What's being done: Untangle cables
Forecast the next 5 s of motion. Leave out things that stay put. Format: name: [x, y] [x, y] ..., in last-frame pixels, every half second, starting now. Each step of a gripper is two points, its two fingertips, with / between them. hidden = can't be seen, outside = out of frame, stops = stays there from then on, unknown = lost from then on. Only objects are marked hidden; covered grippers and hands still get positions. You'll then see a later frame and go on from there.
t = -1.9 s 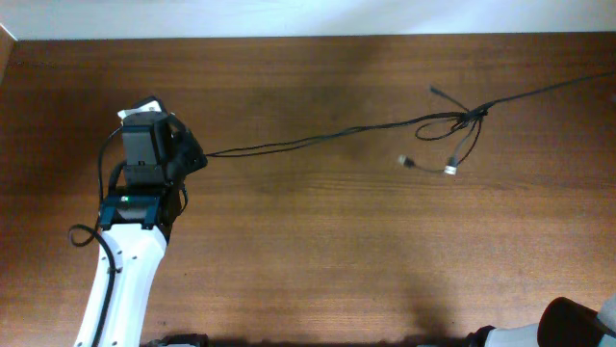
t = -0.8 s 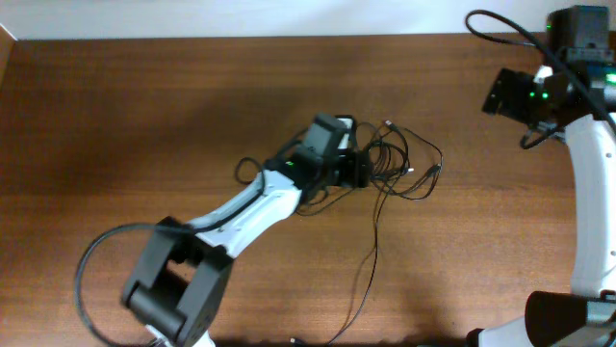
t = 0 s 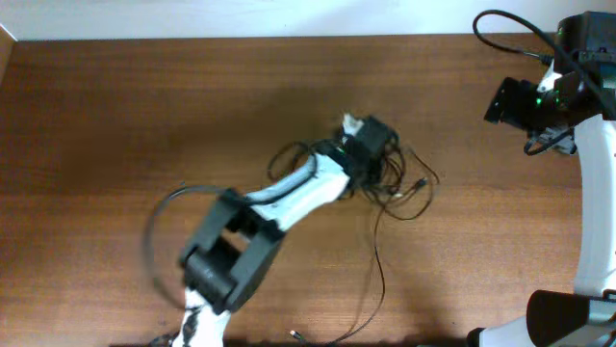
long thin black cable: [378, 220] [321, 175] [304, 194] [294, 208] [300, 213] [317, 209] [323, 211] [324, 210] [325, 206] [327, 201] [327, 200]
short thin black cable: [393, 178] [308, 133] [279, 160] [262, 175] [278, 172] [320, 163] [335, 166] [336, 165] [344, 158] [352, 152] [353, 150]
thicker black USB cable: [371, 171] [300, 118] [276, 134] [259, 130] [263, 104] [285, 95] [291, 109] [319, 119] [445, 134] [572, 149] [594, 160]
robot's left gripper: [368, 167]/[368, 167] [271, 97]/[271, 97] [260, 103]/[260, 103] [248, 63]/[248, 63] [166, 71]/[166, 71] [235, 65]/[235, 65] [253, 74]/[253, 74] [263, 73]/[263, 73] [227, 111]/[257, 72] [226, 121]/[256, 82] [226, 121]/[256, 82]
robot's right gripper: [494, 112]/[544, 134] [332, 131]/[359, 139] [333, 149]/[334, 149] [325, 139]/[347, 131] [333, 115]/[333, 115] [364, 96]/[364, 96] [288, 120]/[288, 120] [274, 120]/[281, 110] [484, 8]/[484, 8] outside outside

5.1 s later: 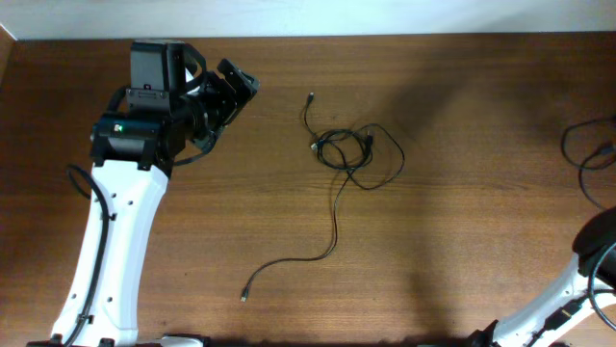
long thin black cable: [327, 200] [327, 200] [344, 195] [361, 197] [412, 209] [425, 229] [425, 229] [425, 229] [425, 229] [425, 229] [447, 191]
short thin black cable: [353, 150] [353, 150] [381, 141] [429, 120] [544, 78] [520, 35] [503, 79] [515, 87] stops
robot's left gripper: [226, 121]/[256, 82] [225, 121]/[256, 82] [228, 141]/[262, 103] [361, 169]/[400, 160] [352, 161]/[364, 157] [345, 172]/[360, 168] [287, 163]/[327, 150] [135, 157]/[203, 142] [159, 229]/[215, 215] stops
robot's right gripper: outside [386, 171]/[410, 169] [409, 126]/[409, 125] [423, 76]/[423, 75] outside outside [558, 12]/outside [570, 65]/outside [336, 212]/[374, 202] [299, 219]/[316, 204] [425, 135]/[425, 135]

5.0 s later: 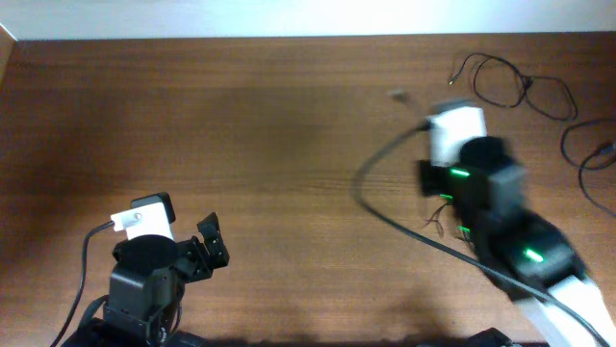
long thin black cable: [447, 191] [474, 216] [467, 213] [460, 210] [473, 203] [487, 196] [498, 191] stops
robot's right gripper: [425, 135]/[425, 135] [471, 203]/[509, 227] [494, 153]/[534, 175] [492, 199]/[492, 200] outside [512, 173]/[532, 184] [527, 67]/[586, 88] [491, 21]/[568, 27] outside outside outside

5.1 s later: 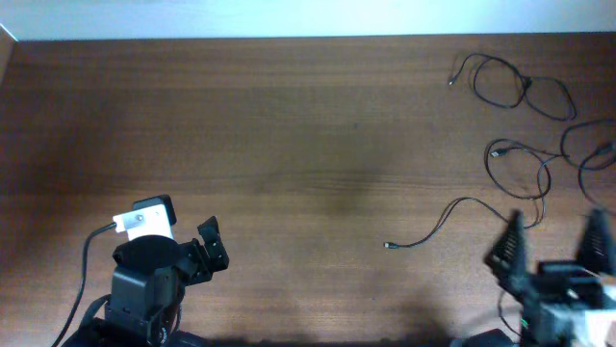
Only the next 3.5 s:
robot's left gripper: [159, 234]/[215, 220] [159, 234]/[215, 220] [159, 234]/[215, 220] [159, 234]/[215, 220] [116, 276]/[165, 248] [152, 207]/[201, 198] [170, 211]/[222, 211] [170, 211]/[222, 211]
robot's right gripper: [523, 212]/[600, 210] [470, 199]/[529, 199] [472, 207]/[526, 213] stops

